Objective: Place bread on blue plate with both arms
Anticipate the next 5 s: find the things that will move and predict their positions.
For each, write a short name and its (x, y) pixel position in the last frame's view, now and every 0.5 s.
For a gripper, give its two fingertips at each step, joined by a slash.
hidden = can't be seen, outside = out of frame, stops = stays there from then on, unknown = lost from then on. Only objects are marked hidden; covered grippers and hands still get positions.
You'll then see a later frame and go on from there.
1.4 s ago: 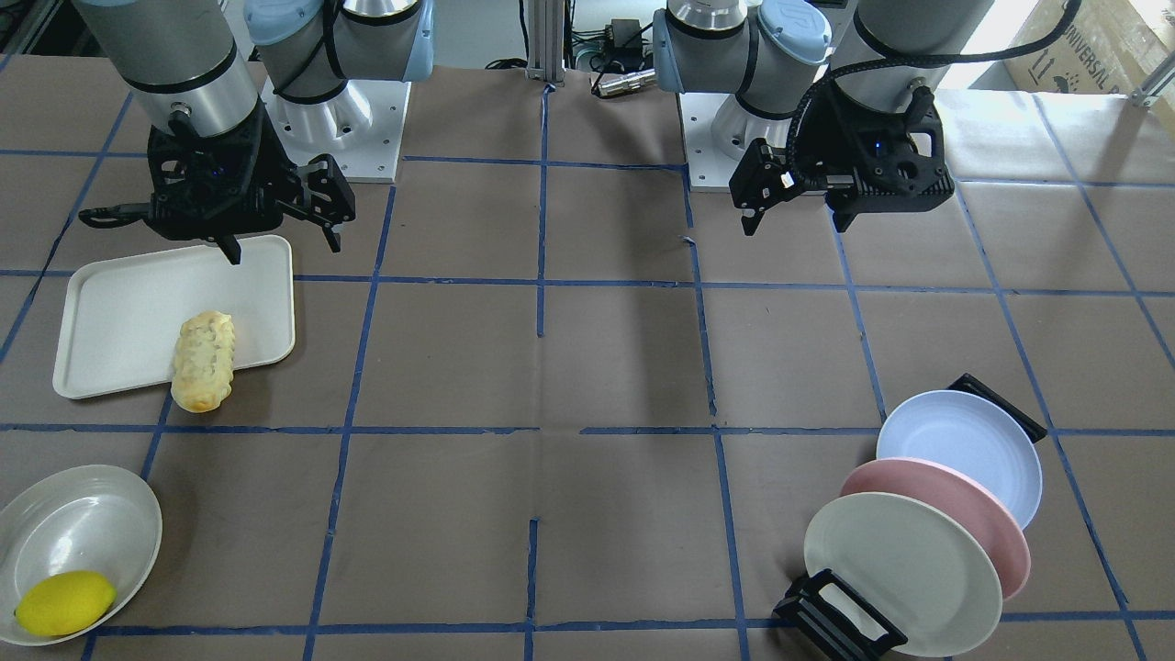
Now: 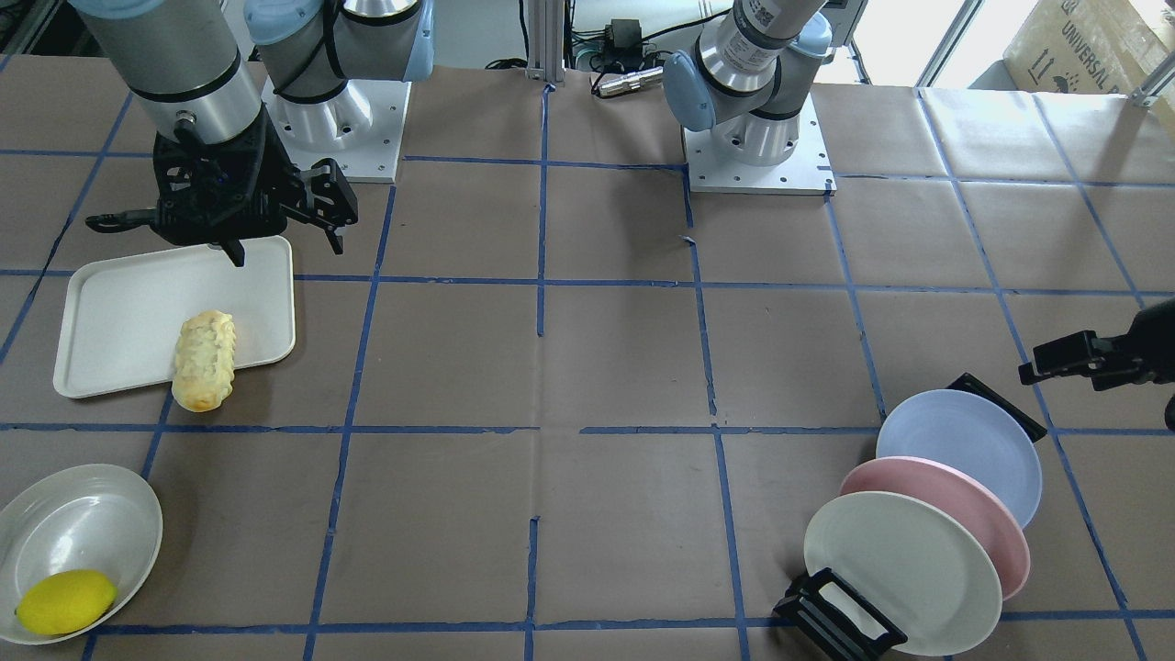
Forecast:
bread loaf: (202, 360) (202, 360) (202, 360) (202, 360) (202, 360) (199, 359) (187, 357) (175, 355) (191, 345) (237, 325) (267, 312)
blue plate: (958, 463) (958, 463) (959, 463) (967, 459) (976, 455) (967, 438) (912, 386) (857, 334) (760, 330) (619, 379) (548, 409)
robot's left gripper: (1090, 381)/(1022, 375) (1078, 450)/(1024, 443) (1048, 479)/(1003, 471) (1014, 470)/(997, 467) (1028, 467)/(1022, 466) (1054, 448)/(1049, 447) (1076, 392)/(1071, 391) (991, 318)/(985, 317) (807, 314)/(801, 314) (660, 373)/(654, 373) (604, 412)/(599, 411)
robot's right gripper: (337, 252)/(246, 262) (336, 255)/(247, 266) (312, 269)/(225, 285) (241, 306)/(164, 327) (241, 323)/(169, 347) (226, 344)/(157, 368) (246, 341)/(184, 362) (205, 346)/(188, 352) (193, 329)/(182, 332) (247, 295)/(235, 297) (293, 277)/(281, 279)

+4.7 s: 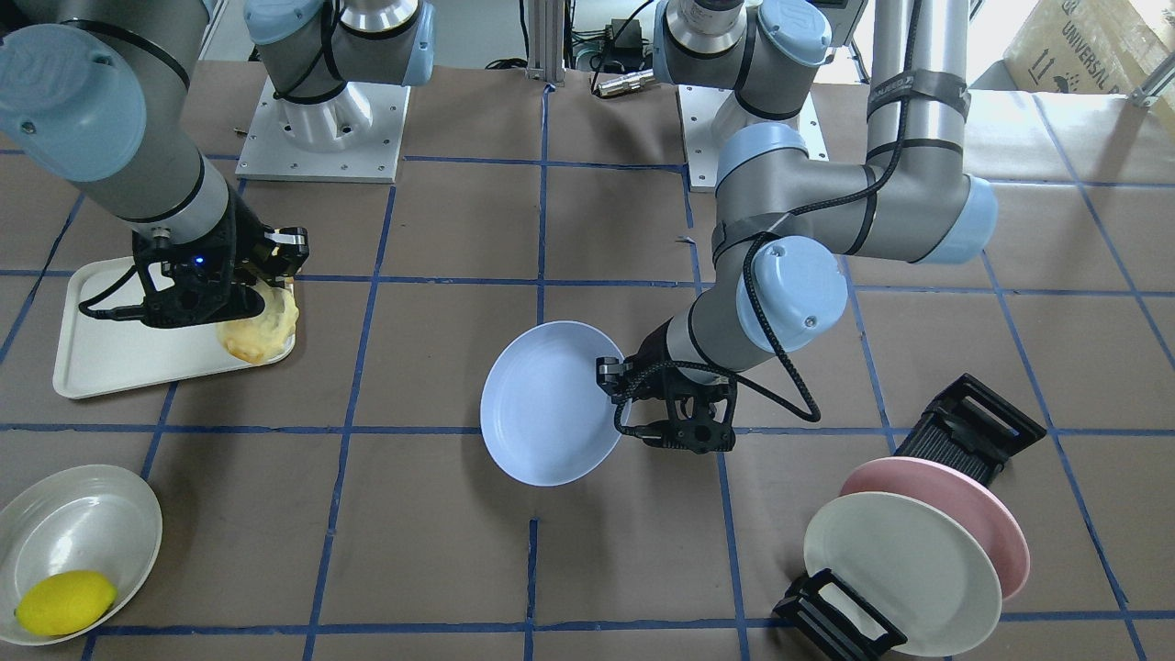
bread loaf: (259, 316) (274, 309) (288, 303) (347, 334) (452, 403) (486, 430) (506, 448) stops
blue plate: (553, 402) (545, 416) (536, 430) stops
robot's left gripper: (624, 394)/(618, 394) (597, 418)/(591, 418) (647, 409)/(600, 408) (760, 334)/(685, 337) (834, 259)/(748, 259) (865, 252)/(780, 254) (865, 256)/(780, 260) (867, 253)/(781, 258) stops
robot's right gripper: (277, 286)/(265, 287) (304, 273)/(292, 274) (312, 271)/(300, 272) (337, 285)/(325, 286) (455, 379)/(444, 381) (527, 425)/(518, 427) (551, 426)/(501, 439) (520, 401)/(447, 418) (385, 308)/(295, 319) (305, 220)/(207, 226) (286, 213)/(181, 217)

